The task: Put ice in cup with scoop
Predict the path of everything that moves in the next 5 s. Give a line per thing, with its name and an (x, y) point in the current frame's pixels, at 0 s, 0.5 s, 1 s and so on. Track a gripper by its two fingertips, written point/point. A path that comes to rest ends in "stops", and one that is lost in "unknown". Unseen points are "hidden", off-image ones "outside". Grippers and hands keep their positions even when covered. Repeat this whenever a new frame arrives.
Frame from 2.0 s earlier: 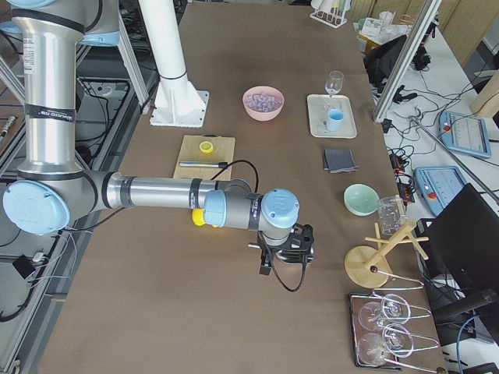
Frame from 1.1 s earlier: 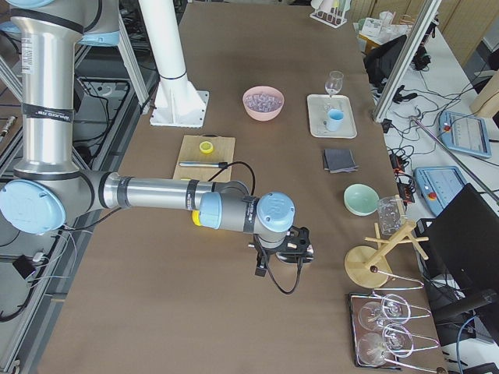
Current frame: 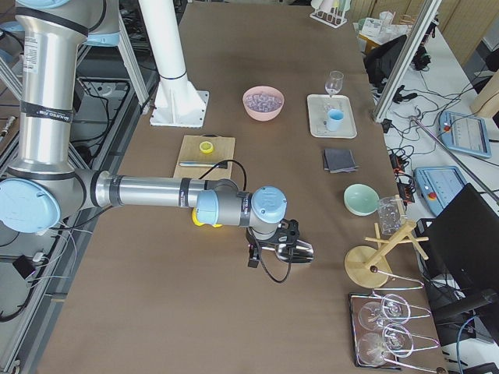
metal scoop: (288, 250) (288, 250) (288, 250) (288, 250) (288, 250) (288, 250) (296, 225) (304, 200) (305, 175) (293, 152) (281, 130)
robot's left gripper: outside/(281, 3) (282, 3)/(281, 10) (290, 14)/(286, 20) (290, 36)/(281, 40) (283, 59)/(271, 62) (280, 66)/(266, 68) (276, 71)/(262, 72) (267, 82)/(252, 83) (265, 86)/(249, 88) (262, 90)/(246, 92) (262, 90)/(246, 92)
robot's right gripper: (255, 234)/(250, 260) (249, 242)/(245, 266) (257, 238)/(254, 261) (257, 236)/(255, 258) (259, 236)/(257, 259) (260, 240)/(258, 258) (259, 246)/(258, 252) (266, 220)/(266, 225) (283, 181)/(285, 185) (282, 166)/(287, 168) (273, 139)/(278, 139)

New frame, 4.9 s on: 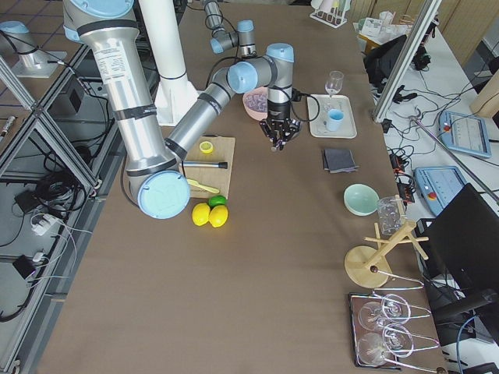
metal scoop: (284, 135) (274, 112) (270, 101) (270, 98) (269, 101) stops
robot's right gripper: (274, 144)/(280, 145) (269, 124)/(274, 124) (269, 108)/(274, 107) (272, 103)/(277, 103) (271, 105)/(275, 106) (266, 104)/(271, 105) (262, 105)/(267, 106) (262, 106)/(267, 106) (262, 107)/(266, 107) (262, 110)/(267, 111) (263, 114)/(267, 115)

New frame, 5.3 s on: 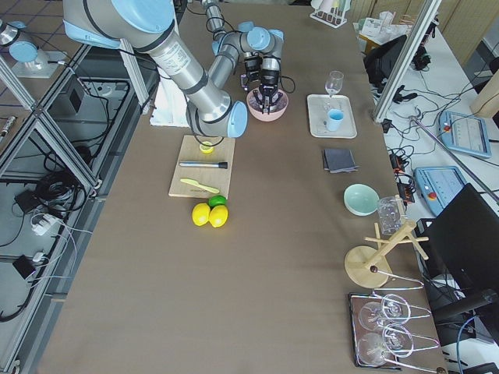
metal scoop: (267, 104) (268, 104) (269, 104) (269, 104) (269, 103) (268, 101) (268, 99) (267, 96) (275, 95) (284, 94) (304, 96)
robot's left gripper: (267, 92)/(251, 95) (268, 91)/(252, 95) (277, 87)/(261, 92) (279, 88)/(264, 93) (284, 89)/(268, 94) stops
robot's right gripper: (263, 116)/(268, 117) (264, 118)/(268, 119) (262, 118)/(266, 119) (261, 117)/(265, 117) (261, 116)/(265, 116) (260, 117)/(263, 118) (257, 117)/(261, 118) (255, 115)/(259, 116) (259, 112)/(262, 113) (274, 114)/(278, 115) (290, 111)/(293, 113)

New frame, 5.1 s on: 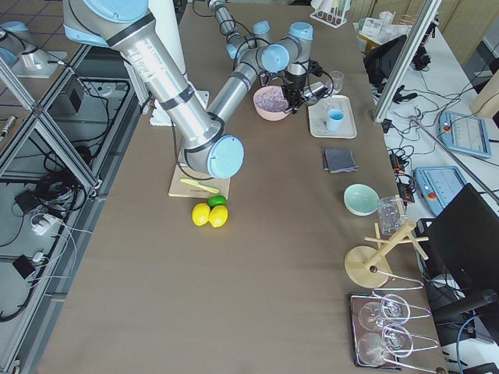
metal scoop: (310, 97) (315, 100) (320, 103) (321, 107) (321, 108) (322, 106) (322, 107) (323, 112) (318, 129) (303, 168) (290, 206)
robot's left gripper: (288, 86)/(273, 92) (296, 70)/(281, 74) (299, 43)/(287, 46) (300, 19)/(294, 22) (300, 11)/(296, 15) (292, 1)/(290, 5) (287, 2)/(286, 7) outside/(286, 4) outside/(286, 4) outside/(283, 6) (282, 0)/(282, 6)
robot's right gripper: (292, 110)/(295, 113) (296, 107)/(299, 110) (300, 106)/(303, 109) (302, 108)/(305, 111) (303, 107)/(306, 110) (305, 103)/(308, 106) (306, 104)/(309, 106) (306, 107)/(309, 109) (288, 131)/(290, 134) (274, 169)/(276, 173) (259, 205)/(259, 210)

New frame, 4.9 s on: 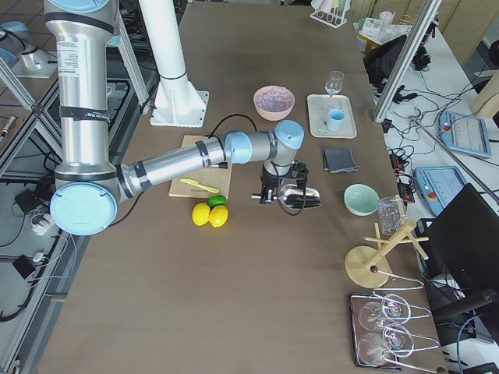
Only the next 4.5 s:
metal scoop: (292, 197) (286, 222) (285, 231) stops
robot's right gripper: (263, 197)/(263, 202) (255, 224)/(255, 230) (256, 231)/(255, 237) (256, 227)/(256, 233) (256, 224)/(255, 229) (258, 217)/(257, 232) (275, 206)/(274, 229) (287, 208)/(286, 235) (253, 246)/(250, 277) (250, 254)/(247, 285)

